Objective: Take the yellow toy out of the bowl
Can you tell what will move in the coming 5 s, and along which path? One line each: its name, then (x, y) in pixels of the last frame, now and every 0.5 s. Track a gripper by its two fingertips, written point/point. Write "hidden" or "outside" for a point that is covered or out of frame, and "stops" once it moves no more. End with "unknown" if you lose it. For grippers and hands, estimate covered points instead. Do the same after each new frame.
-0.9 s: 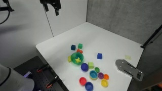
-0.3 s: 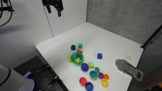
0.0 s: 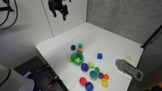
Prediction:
dark teal block: (78, 56) (78, 56) (78, 56) (78, 56) (78, 56) (78, 56) (78, 56) hidden hidden (75, 58) (75, 58)
gripper: (64, 20)/(56, 17) (72, 28)/(64, 26) (78, 38)/(71, 35) (81, 46)/(74, 43) (81, 48)/(74, 45) (81, 55)/(76, 51) (80, 59)/(75, 55) (80, 60)/(75, 57) (79, 60)/(77, 59) (79, 57)/(78, 57) (80, 53)/(79, 52)

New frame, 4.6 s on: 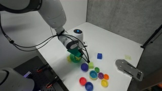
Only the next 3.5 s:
yellow spiky toy: (78, 58) (81, 59) (84, 60) stops
gripper: (79, 57)/(78, 56) (80, 52)/(80, 52) (88, 53)/(87, 53) (89, 56)/(86, 53) (87, 54)/(81, 49) (83, 47)/(77, 42) (75, 39)/(68, 34) (68, 34)/(61, 30)

